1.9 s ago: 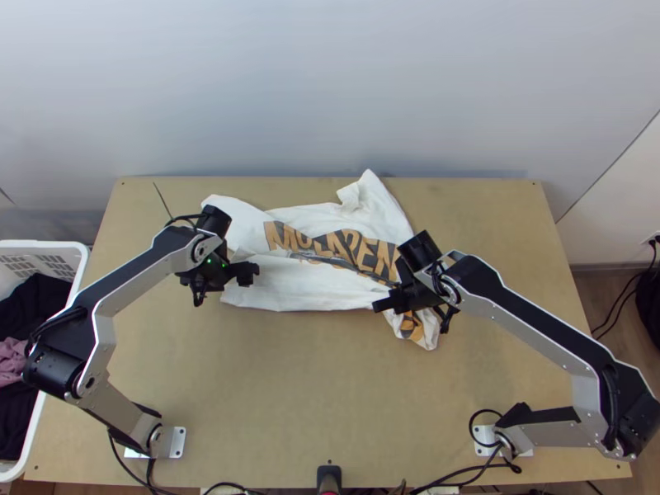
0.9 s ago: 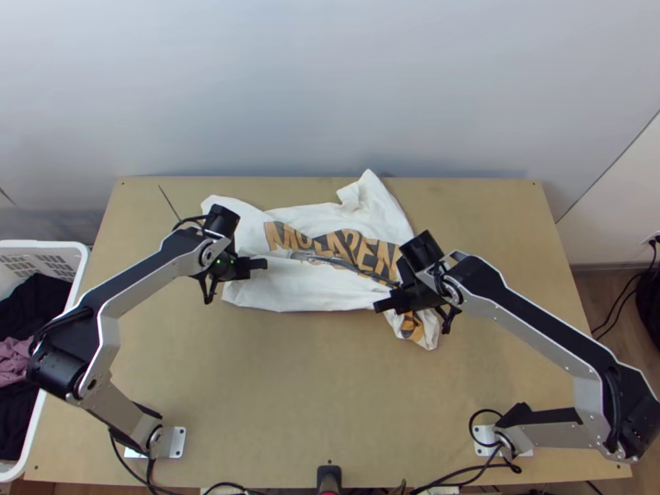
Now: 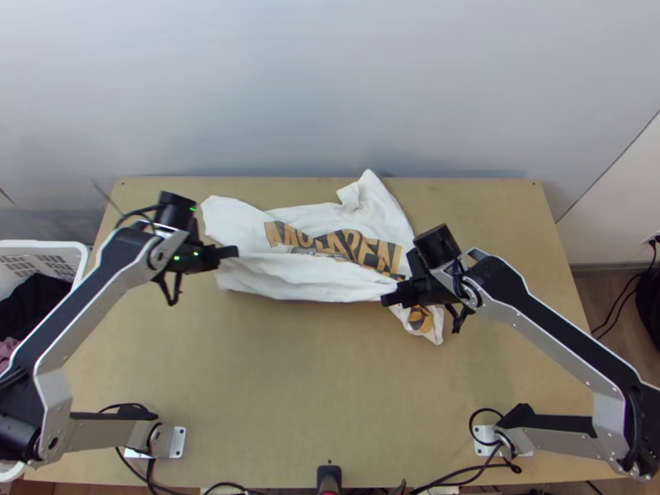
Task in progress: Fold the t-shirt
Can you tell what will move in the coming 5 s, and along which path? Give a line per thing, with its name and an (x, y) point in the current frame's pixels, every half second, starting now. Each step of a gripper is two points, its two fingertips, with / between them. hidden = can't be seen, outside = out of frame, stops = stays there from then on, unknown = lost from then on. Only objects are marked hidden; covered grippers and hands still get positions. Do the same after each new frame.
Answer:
white printed t-shirt: (326, 254) (330, 266) (329, 266) (328, 266) (326, 265) (319, 261) (314, 258) stops
robot's left gripper: (216, 262)/(216, 262) (181, 246)/(181, 246) (174, 239)/(174, 239) (177, 246)/(177, 246) (184, 252)/(184, 252) (186, 251)/(186, 251) (186, 241)/(186, 241) (187, 240)/(187, 240) (188, 242)/(188, 242) (191, 247)/(191, 247) (192, 252)/(192, 252)
robot's right gripper: (396, 294)/(397, 293) (387, 309)/(404, 304) (399, 316)/(417, 311) (410, 329)/(428, 323) (421, 333)/(424, 332) (408, 287)/(408, 286) (375, 217)/(376, 217) (356, 216)/(360, 216) (373, 221)/(405, 231) (396, 269)/(428, 277) (382, 278)/(412, 283)

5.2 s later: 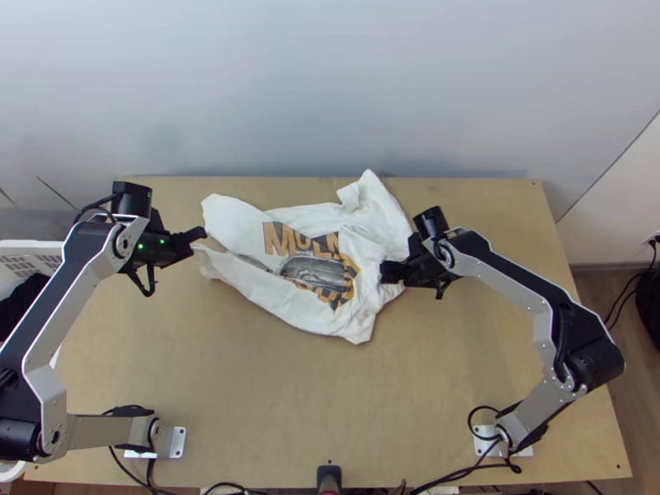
white printed t-shirt: (311, 258) (316, 252) (321, 246) (326, 240) (324, 243) stops
robot's left gripper: (191, 253)/(191, 253) (187, 245)/(187, 245) (161, 226)/(161, 226) (150, 224)/(150, 224) (195, 225)/(195, 225) (218, 230)/(218, 230) (216, 213)/(216, 213) (206, 207)/(206, 207) (201, 212)/(201, 212) stops
robot's right gripper: (381, 281)/(405, 284) (396, 270)/(397, 270) (426, 242)/(427, 242) (443, 230)/(443, 230) (428, 223)/(428, 224) (430, 218)/(432, 219) (418, 212)/(445, 224) (412, 247)/(443, 257) (420, 263)/(450, 272) (423, 263)/(445, 269) (429, 257)/(429, 257)

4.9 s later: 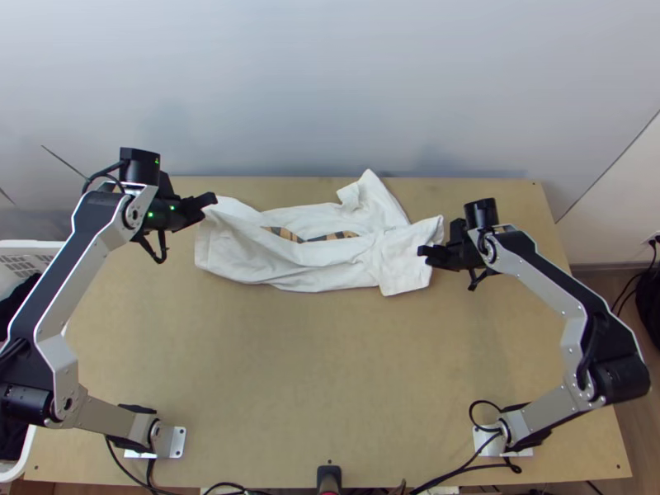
white printed t-shirt: (322, 243) (317, 239) (310, 218) (302, 184) (300, 170) (302, 175) (308, 188) (325, 239) (342, 289) (342, 293) (338, 286)
robot's left gripper: (202, 215)/(202, 215) (176, 213)/(176, 213) (133, 182)/(133, 182) (88, 130)/(88, 130) (22, 84)/(22, 84) outside outside outside outside (105, 202)/(105, 202) (174, 176)/(174, 176)
robot's right gripper: (427, 260)/(428, 261) (446, 236)/(446, 237) (471, 196)/(471, 196) (512, 148)/(512, 148) (565, 108)/(566, 108) (597, 98)/(598, 98) outside outside outside (583, 186)/(584, 186) (496, 159)/(497, 159)

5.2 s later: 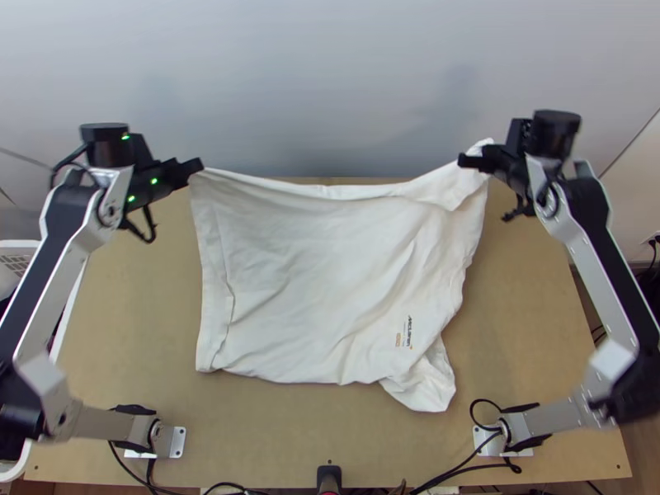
white printed t-shirt: (336, 283) (335, 275) (334, 267) (334, 276) (335, 282) (335, 288) stops
robot's left gripper: (186, 169)/(186, 169) (198, 155)/(198, 155) (204, 165)/(204, 165) (203, 194)/(203, 194) (189, 216)/(189, 216) (190, 242)/(190, 242) (194, 263)/(194, 263) (186, 276)/(206, 266) (187, 294)/(213, 285) (191, 328)/(219, 325) (200, 333)/(220, 331)
robot's right gripper: (485, 146)/(486, 146) (466, 138)/(466, 138) (458, 157)/(458, 157) (455, 188)/(455, 188) (461, 209)/(461, 209) (460, 238)/(460, 238) (454, 267)/(454, 267) (442, 263)/(468, 274) (447, 261)/(476, 277) (446, 267)/(477, 281) (443, 275)/(474, 288)

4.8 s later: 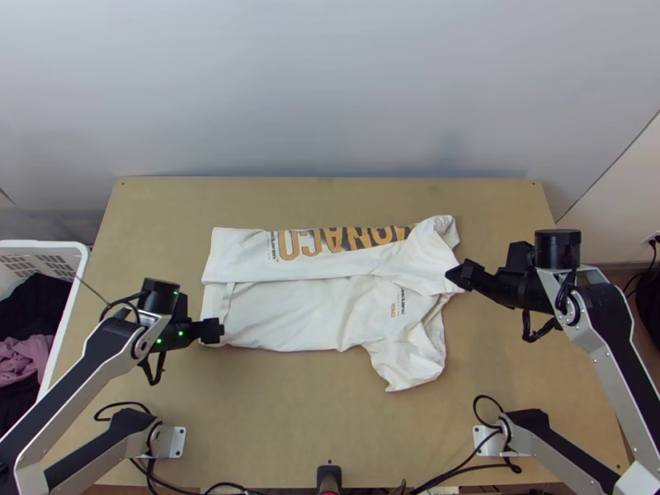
white printed t-shirt: (336, 292) (336, 292) (336, 291) (335, 291) (334, 291) (333, 290) (332, 287) (333, 277) (333, 266) (334, 259) (335, 254)
robot's left gripper: (194, 332)/(222, 330) (212, 330)/(212, 330) (192, 318)/(192, 318) (186, 323)/(186, 323) (186, 320)/(186, 320) (188, 316)/(188, 316) (185, 307)/(185, 307) (186, 294)/(186, 294) (193, 268)/(193, 268) (202, 223)/(202, 223) (213, 216)/(213, 216)
robot's right gripper: (444, 272)/(475, 285) (438, 286)/(469, 297) (426, 331)/(461, 336) (419, 372)/(454, 372) (413, 384)/(444, 380) (417, 375)/(427, 373) (426, 354)/(426, 354) (440, 301)/(440, 301) (452, 252)/(452, 252) (448, 221)/(448, 221) (437, 219)/(437, 219)

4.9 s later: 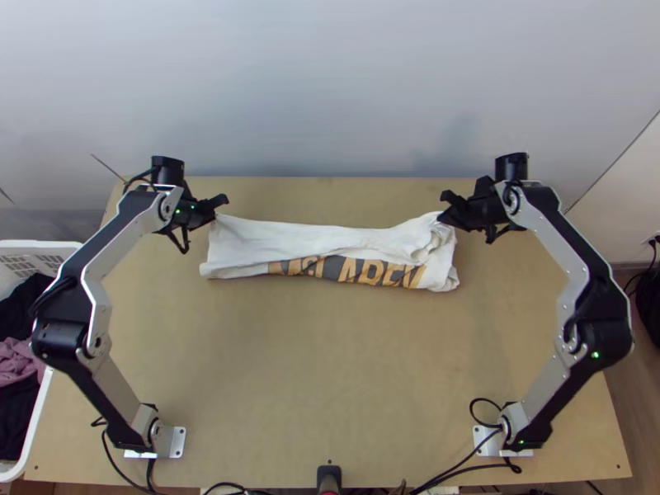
white printed t-shirt: (335, 254) (335, 254) (335, 254) (335, 254) (335, 254) (336, 254) (334, 246) (330, 238) (311, 236) (277, 232) (310, 237)
robot's left gripper: (211, 217)/(211, 217) (205, 218)/(222, 209) (195, 236)/(223, 225) (210, 245)/(237, 236) (224, 250)/(239, 246) (235, 249)/(237, 248) (238, 212)/(240, 212) (258, 197)/(261, 196) (223, 193)/(226, 193) (177, 196)/(179, 195) (254, 195)/(257, 195)
robot's right gripper: (439, 218)/(439, 218) (426, 212)/(442, 223) (423, 198)/(446, 215) (400, 209)/(425, 222) (393, 208)/(419, 221) (374, 215)/(400, 225) (350, 248)/(376, 253) (345, 270)/(372, 273) (357, 234)/(384, 241) (392, 204)/(418, 216) (404, 205)/(429, 220)

